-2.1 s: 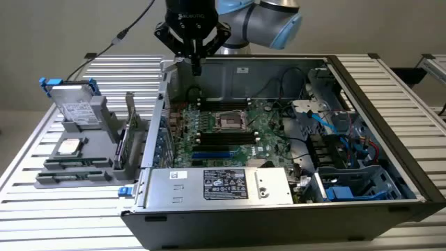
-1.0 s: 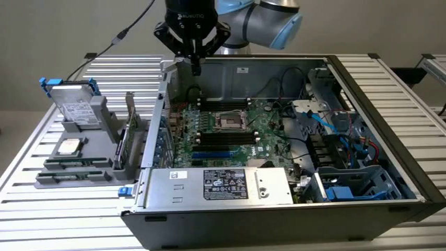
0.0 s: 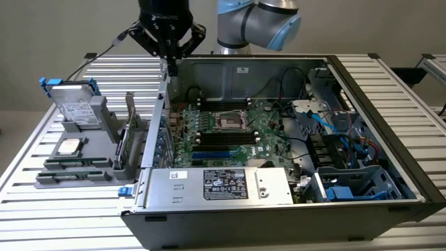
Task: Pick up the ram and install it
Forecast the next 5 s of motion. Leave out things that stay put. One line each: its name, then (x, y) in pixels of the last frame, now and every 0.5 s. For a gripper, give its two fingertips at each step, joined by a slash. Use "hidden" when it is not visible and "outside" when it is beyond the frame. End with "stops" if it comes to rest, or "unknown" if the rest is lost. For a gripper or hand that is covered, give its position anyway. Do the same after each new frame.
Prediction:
gripper: (173, 73)/(173, 73) (161, 74)/(161, 74) (150, 75)/(150, 75) (138, 76)/(138, 76) (127, 76)/(127, 76) (117, 77)/(117, 77) (107, 77)/(107, 77) (96, 78)/(96, 78) (87, 79)/(87, 79) (77, 84)/(77, 84) (67, 89)/(67, 89)

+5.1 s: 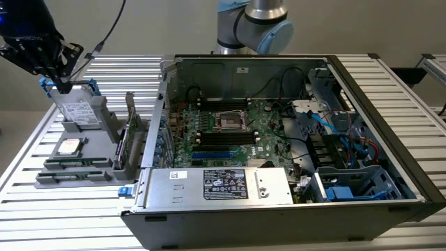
gripper: (66, 90)/(66, 90) (61, 96)/(61, 96) (57, 103)/(57, 103) (56, 109)/(56, 109) stops

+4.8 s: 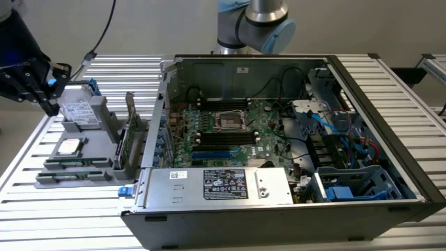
gripper: (54, 112)/(54, 112) (53, 112)/(53, 112) (53, 113)/(53, 113) (53, 115)/(52, 115) (53, 117)/(53, 117) (53, 119)/(53, 119) (54, 121)/(53, 121) (54, 124)/(54, 124) (55, 126)/(55, 126) (56, 129)/(56, 129) (57, 132)/(57, 132)

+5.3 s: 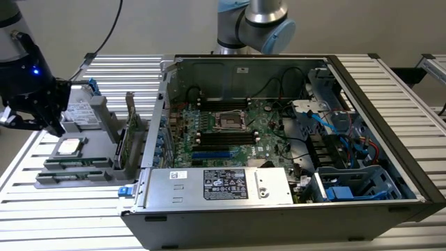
gripper: (58, 133)/(58, 133) (59, 136)/(59, 136) (59, 138)/(59, 138) (59, 139)/(59, 139) (59, 141)/(59, 141) (60, 143)/(60, 143) (60, 144)/(60, 144) (60, 143)/(59, 145) (63, 141)/(57, 148) (63, 144)/(58, 152) (64, 147)/(59, 155)

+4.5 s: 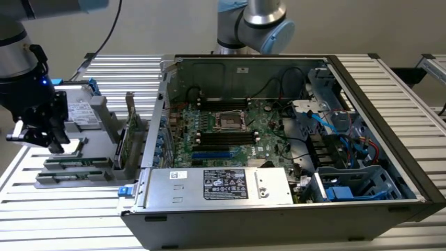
gripper: (63, 144)/(58, 152) (64, 147)/(59, 155) (65, 150)/(60, 157) (66, 152)/(61, 160) (67, 154)/(62, 162) (67, 157)/(63, 165) (68, 159)/(64, 167) (69, 161)/(66, 169) (70, 164)/(67, 172) (69, 166)/(67, 174) (70, 168)/(68, 176)

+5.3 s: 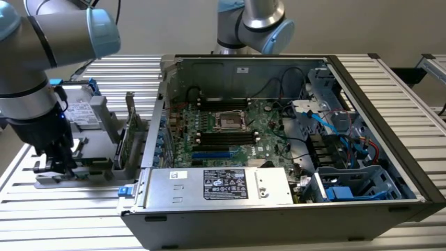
gripper: (71, 169)/(68, 177) (72, 172)/(70, 179) (74, 173)/(72, 181) (78, 173)/(75, 181) (78, 174)/(76, 181) (78, 174)/(76, 182) (80, 174)/(77, 182) (80, 174)/(77, 182) (80, 174)/(77, 181) stops

